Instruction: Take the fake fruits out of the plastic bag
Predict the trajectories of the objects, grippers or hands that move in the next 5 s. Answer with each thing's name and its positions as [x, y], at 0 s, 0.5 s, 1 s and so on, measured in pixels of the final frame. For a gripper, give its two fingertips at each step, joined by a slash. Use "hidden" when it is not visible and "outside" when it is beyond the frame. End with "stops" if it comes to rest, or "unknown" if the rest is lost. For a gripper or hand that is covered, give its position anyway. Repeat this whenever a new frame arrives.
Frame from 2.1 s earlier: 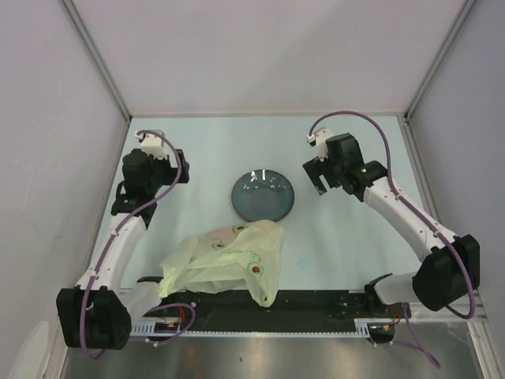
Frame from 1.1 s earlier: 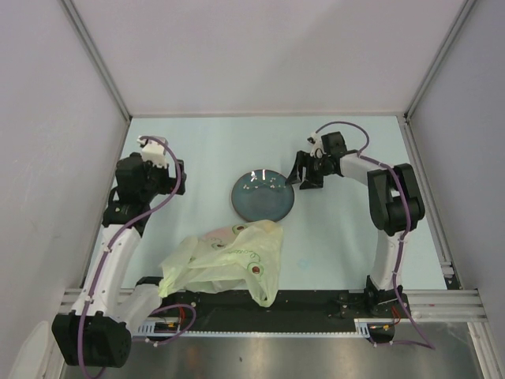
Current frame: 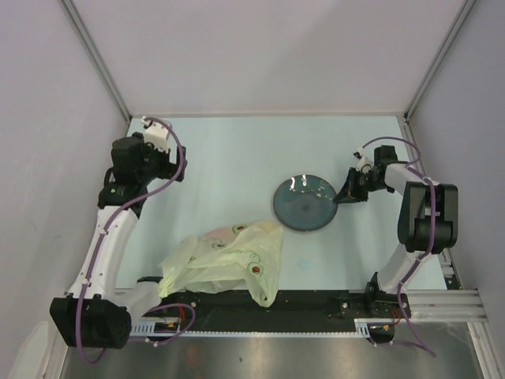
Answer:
dark blue plate: [305, 203] [312, 214] stops
pale green plastic bag: [227, 261] [227, 261] [227, 261] [227, 261] [227, 259] [227, 239] [227, 202] [230, 195] [236, 185] [253, 161] [279, 140]
yellow banana: hidden hidden hidden hidden hidden [235, 249] [238, 219] [241, 211] [245, 202] [263, 180] [292, 156]
red and green fake fruit: [221, 238] [221, 238] [221, 238] [221, 238] [218, 241] [214, 242] [222, 226] [224, 217] [227, 207] [245, 177] [270, 136]
robot's left gripper: [158, 153]/[186, 162] [148, 143]/[177, 165] [143, 162]/[171, 176] [130, 176]/[162, 207] [131, 193]/[161, 218] [148, 164]/[178, 183] [189, 150]/[208, 173] [231, 133]/[242, 162] [251, 158]/[253, 163] [246, 71]/[246, 71] [253, 133]/[253, 133]
robot's right gripper: [334, 201]/[334, 201] [334, 211]/[353, 216] [274, 210]/[284, 185] [270, 242]/[283, 230] [268, 272]/[276, 271] [248, 167]/[248, 167] [240, 129]/[240, 129] [261, 126]/[261, 126] [261, 125]/[261, 125] [301, 77]/[301, 77] [333, 100]/[333, 100]

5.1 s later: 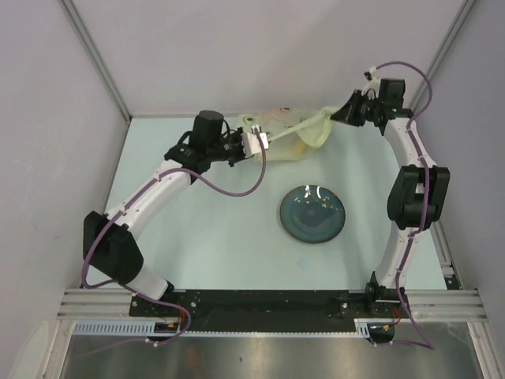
dark blue plate: [312, 214] [312, 214] [312, 214] [309, 215] [289, 231] [272, 246] stops
pale green plastic bag: [286, 135] [285, 146] [285, 148] [285, 147] [283, 147] [282, 148] [282, 148] [280, 146] [279, 146] [278, 140] [276, 140]
yellow banana: [299, 150] hidden hidden hidden hidden hidden hidden hidden hidden [298, 160] [297, 163]
red and green fake fruit: [276, 126] [271, 141] [265, 143] [261, 144] [263, 144] [264, 144] [264, 144] hidden hidden hidden hidden
robot's left gripper: [254, 148]/[254, 148] [250, 139]/[250, 139] [220, 131]/[241, 158] [197, 140]/[223, 155] [181, 137]/[208, 149] [186, 143]/[212, 156] [242, 149]/[255, 174] [267, 139]/[283, 153] [274, 114]/[300, 112] [270, 120]/[270, 120] [251, 100]/[251, 100]
robot's right gripper: [332, 118]/[332, 118] [336, 134]/[338, 134] [353, 165]/[367, 167] [331, 201]/[342, 200] [304, 214]/[306, 213] [281, 228]/[289, 223] [299, 189]/[307, 183] [307, 161]/[320, 163] [306, 148]/[320, 155] [309, 134]/[309, 134] [312, 109]/[312, 109]

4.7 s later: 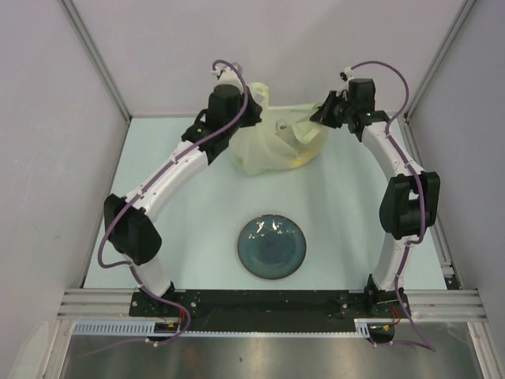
pale green plastic bag: [278, 137] [275, 141] [275, 148] [276, 148] [278, 148] [282, 123] [297, 134] [303, 149] stops
yellow banana: [298, 160] [297, 164] [294, 168] [294, 168] [292, 168] [299, 149] [312, 158] [317, 172] [317, 175] [317, 175] hidden
red and green fake fruit: hidden hidden hidden hidden [264, 144] [269, 136] hidden [289, 143] [288, 143] [287, 142] [286, 146]
robot's left gripper: [260, 108]/[260, 108] [246, 100]/[254, 102] [252, 108]/[271, 120] [231, 129]/[256, 147] [234, 147]/[256, 154] [240, 78]/[240, 78] [256, 107]/[256, 107] [270, 132]/[270, 132] [269, 135]/[269, 135] [264, 136]/[264, 136] [263, 138]/[263, 138]
robot's right gripper: [312, 119]/[312, 119] [311, 120]/[311, 120] [309, 127]/[309, 127] [310, 127]/[310, 127] [310, 127]/[310, 127] [318, 93]/[318, 93] [335, 100]/[335, 100] [344, 166]/[359, 160] [304, 151]/[304, 150] [298, 136]/[298, 136] [304, 168]/[304, 168]

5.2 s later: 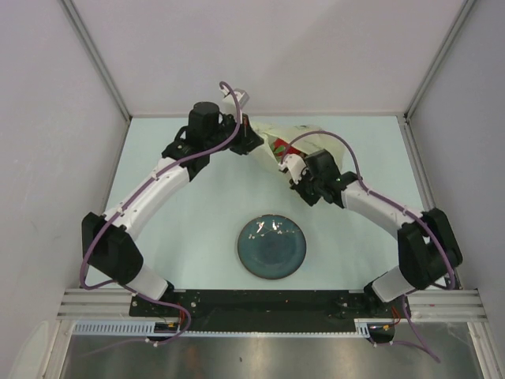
pale green plastic bag: [301, 153] [298, 158] [305, 158] [308, 158] [308, 159] [309, 159] [306, 159] stops
red and green fake fruit: [286, 148] [284, 149] [291, 146] [293, 142] [295, 140] [298, 140] [298, 141] [298, 140] [297, 140] [297, 140] hidden
robot's left gripper: [263, 140]/[263, 140] [263, 144]/[263, 144] [264, 151]/[264, 151] [268, 164]/[268, 164] [265, 167]/[265, 167] stops
robot's right gripper: [302, 195]/[302, 195] [302, 170]/[302, 170] [341, 178]/[341, 178] [309, 168]/[309, 168] [296, 174]/[296, 174] [287, 186]/[287, 186] [301, 172]/[301, 172] [304, 182]/[307, 179] [296, 175]/[300, 171] [291, 181]/[298, 174] [292, 181]/[296, 175]

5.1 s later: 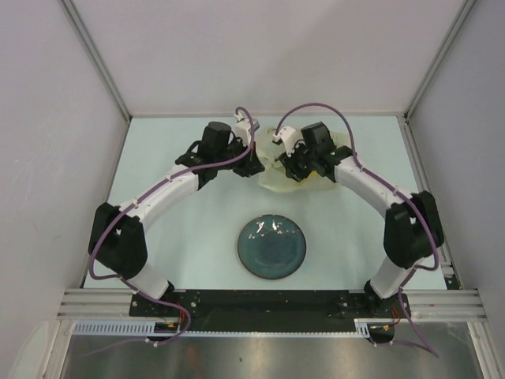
yellow banana: [302, 172] [291, 179] [277, 219] [272, 255] hidden hidden hidden [279, 247] stops
robot's left gripper: [264, 168]/[264, 168] [265, 160]/[265, 160] [260, 168]/[260, 168] [254, 173]/[254, 173] [253, 174]/[253, 174] [253, 175]/[254, 175] [254, 175]/[254, 175] [254, 176]/[255, 176] [260, 179]/[260, 179] [267, 175]/[267, 175] [257, 174]/[257, 174]
robot's right gripper: [288, 174]/[293, 168] [284, 172]/[288, 166] [258, 236]/[258, 227] [284, 282]/[281, 273] [290, 277]/[285, 269] [288, 275]/[283, 268] [290, 279]/[280, 263] [275, 250]/[270, 230] [290, 175]/[295, 170] [279, 170]/[280, 167] [288, 163]/[291, 155]

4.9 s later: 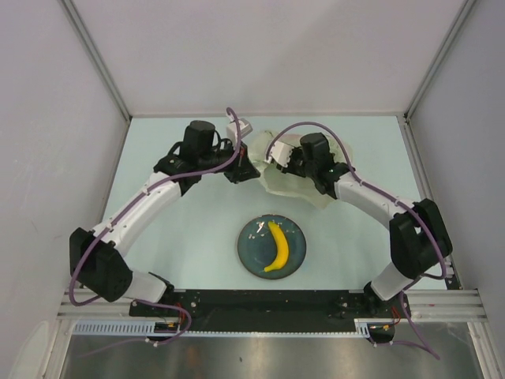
pale green plastic bag: [301, 166] [302, 163] [302, 161] [298, 162] [291, 163] [292, 160] [291, 159] [289, 160] [286, 160] [280, 161] [277, 163]
red and green fake fruit: [294, 144] [292, 146] [291, 147] hidden hidden hidden [294, 149] hidden [284, 152] [284, 156] hidden
dark red grape bunch: hidden hidden [312, 164] hidden hidden hidden hidden hidden hidden hidden [276, 177]
robot's left gripper: [260, 174]/[260, 174] [258, 172]/[258, 172] [256, 173]/[256, 173] [254, 182]/[254, 182] [253, 185]/[253, 185] [254, 180]/[254, 180] [254, 177]/[254, 177] [252, 176]/[252, 176] [252, 175]/[252, 175] [252, 167]/[252, 167] [251, 170]/[251, 170]
robot's right gripper: [289, 163]/[292, 156] [284, 180]/[285, 177] [286, 167]/[286, 167] [269, 165]/[267, 154] [264, 156]/[263, 152] [266, 158]/[266, 158] [256, 155]/[255, 142] [255, 146]/[255, 144] [258, 155]/[258, 155] [255, 157]/[255, 151] [260, 173]/[257, 162]

